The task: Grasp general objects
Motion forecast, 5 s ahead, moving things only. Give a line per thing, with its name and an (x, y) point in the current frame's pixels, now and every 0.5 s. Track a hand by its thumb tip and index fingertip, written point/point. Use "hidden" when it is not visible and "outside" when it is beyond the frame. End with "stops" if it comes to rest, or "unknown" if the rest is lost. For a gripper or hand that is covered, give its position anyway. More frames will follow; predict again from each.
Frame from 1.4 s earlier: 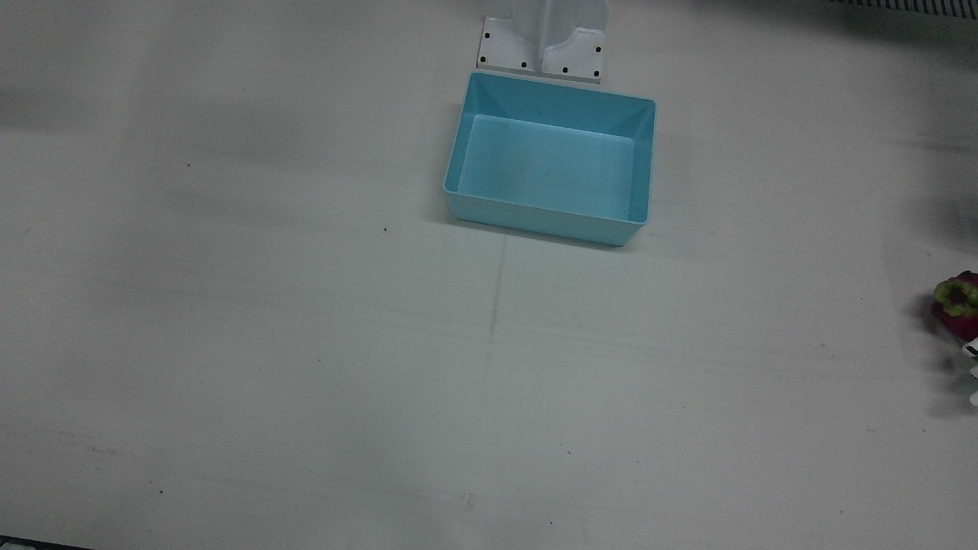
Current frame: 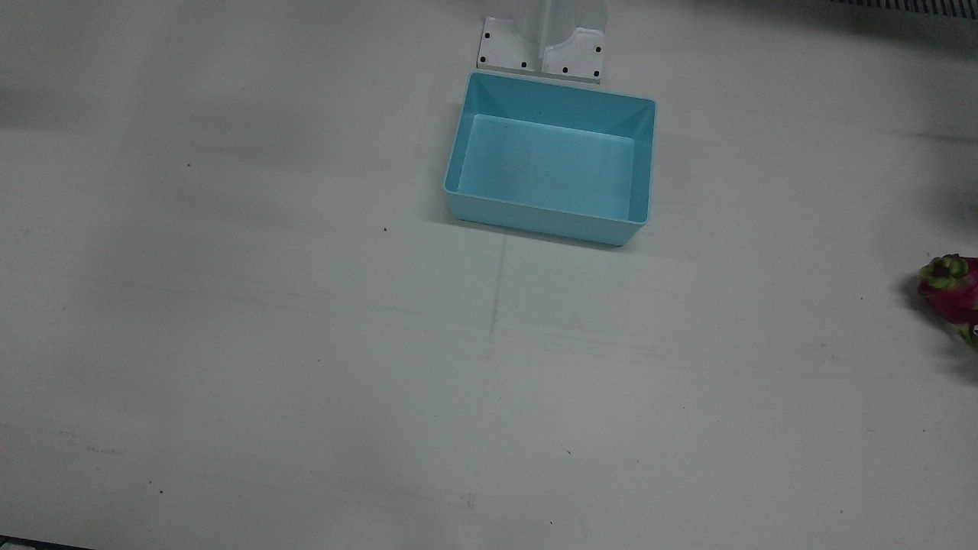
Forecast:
red dragon fruit: (955, 292) (957, 286) (959, 279) (961, 273) (961, 273) (961, 273) (961, 273) (961, 273) (963, 272) (967, 266) (970, 262)
white five-fingered robot hand: outside outside outside (976, 237)/(944, 277) (976, 235)/(939, 277) (976, 234)/(933, 277) (976, 235)/(937, 281) (976, 236)/(943, 287) (976, 236)/(951, 289) (976, 235)/(961, 285) (976, 234)/(967, 283)

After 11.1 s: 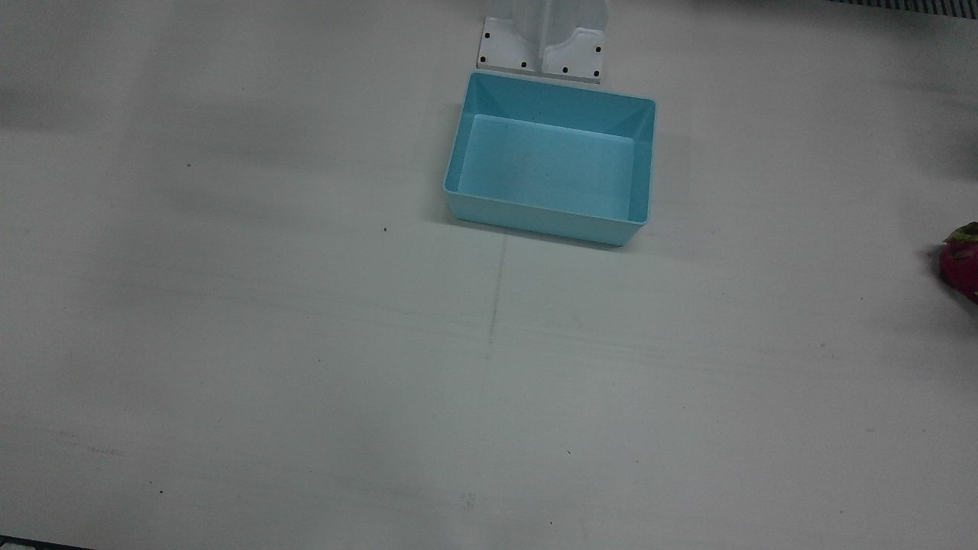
white five-fingered robot hand: outside outside outside (976, 233)/(958, 278) (976, 229)/(944, 278) (976, 226)/(929, 278) (976, 224)/(924, 277) (976, 225)/(941, 273) (976, 226)/(952, 270) outside outside

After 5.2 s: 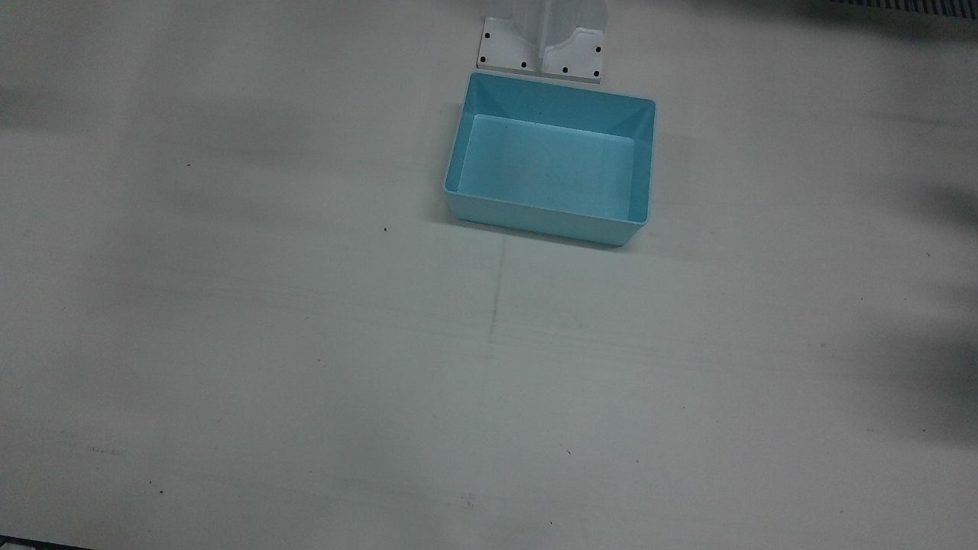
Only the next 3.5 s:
red dragon fruit: hidden hidden (789, 125) (735, 89) (666, 44) (598, 42) (564, 37) (558, 31)
white five-fingered robot hand: outside outside (831, 113)/(744, 124) (778, 77)/(691, 82) (709, 33)/(623, 31) (640, 24)/(554, 34) (606, 16)/(520, 31) (601, 9)/(513, 24)

